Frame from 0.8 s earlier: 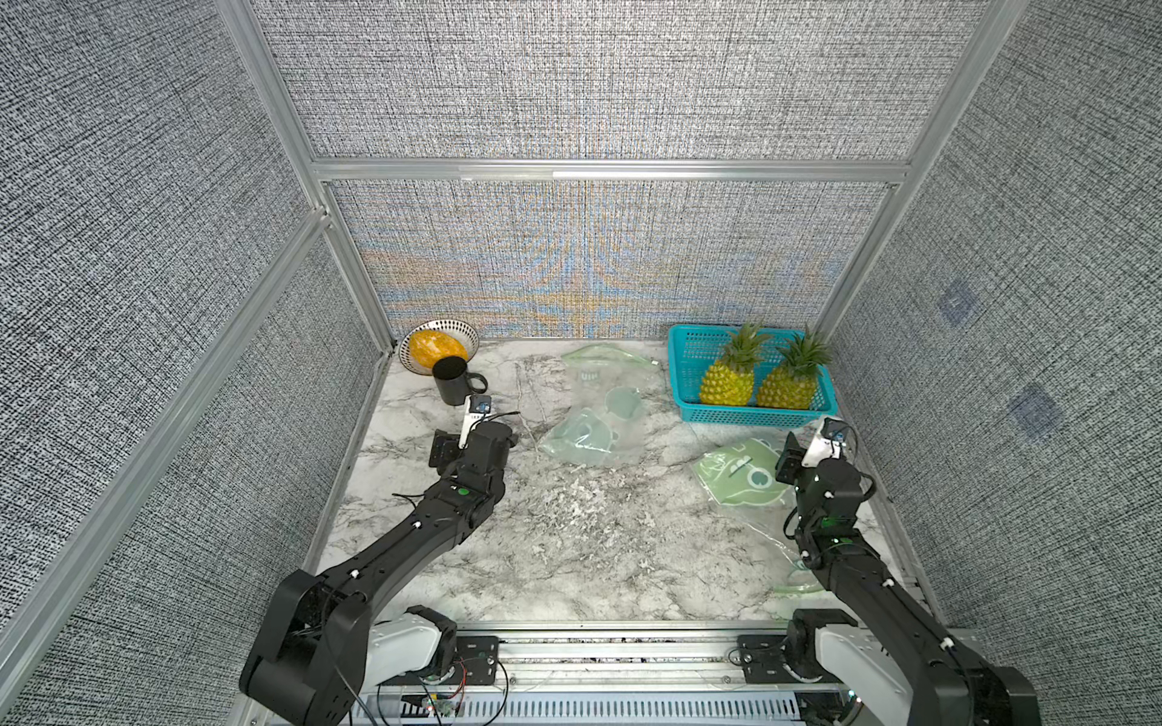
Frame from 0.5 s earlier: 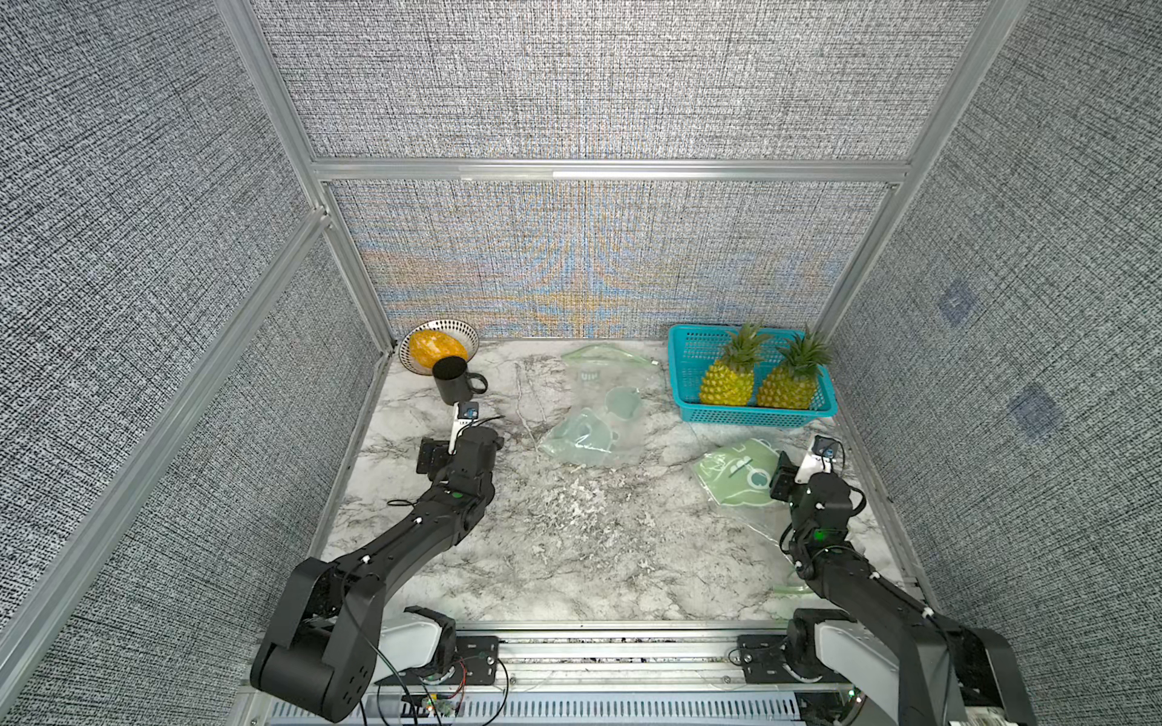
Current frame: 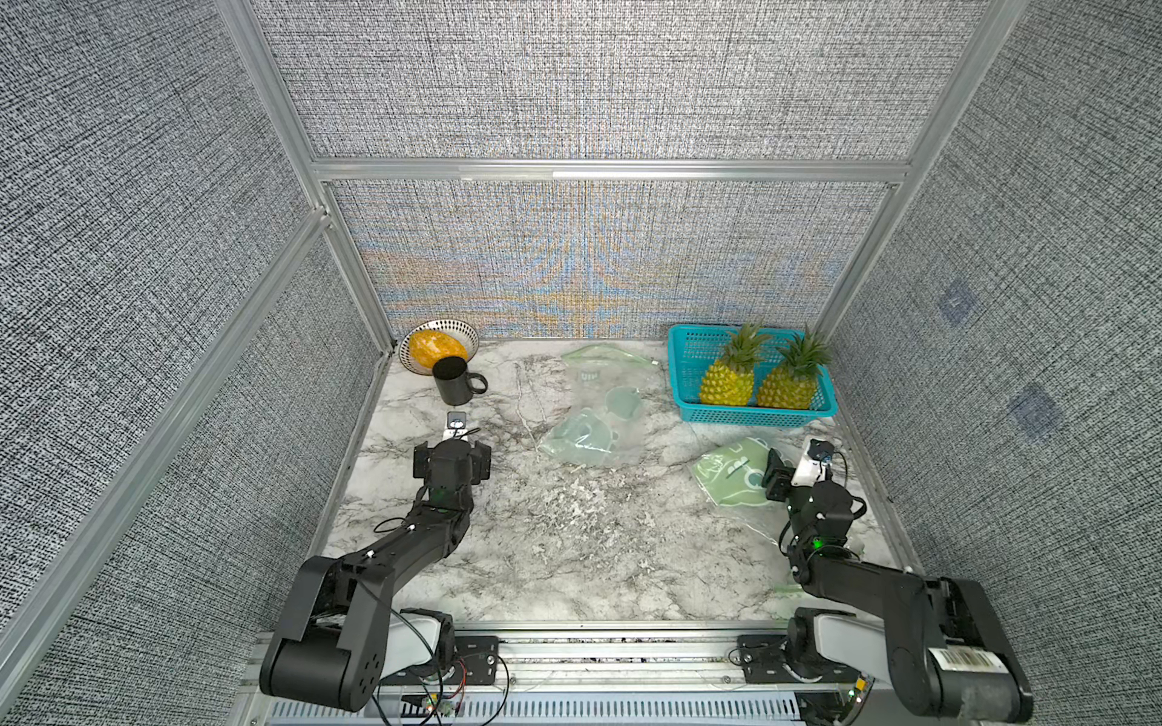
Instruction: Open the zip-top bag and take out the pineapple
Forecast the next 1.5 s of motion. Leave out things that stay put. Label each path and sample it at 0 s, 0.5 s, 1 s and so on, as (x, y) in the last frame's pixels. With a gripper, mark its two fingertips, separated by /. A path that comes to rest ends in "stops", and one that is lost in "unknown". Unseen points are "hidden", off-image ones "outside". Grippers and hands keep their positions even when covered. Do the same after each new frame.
robot's right gripper: (770, 446)/(800, 451) (755, 445)/(788, 446) (748, 430)/(792, 432) (748, 431)/(792, 434)

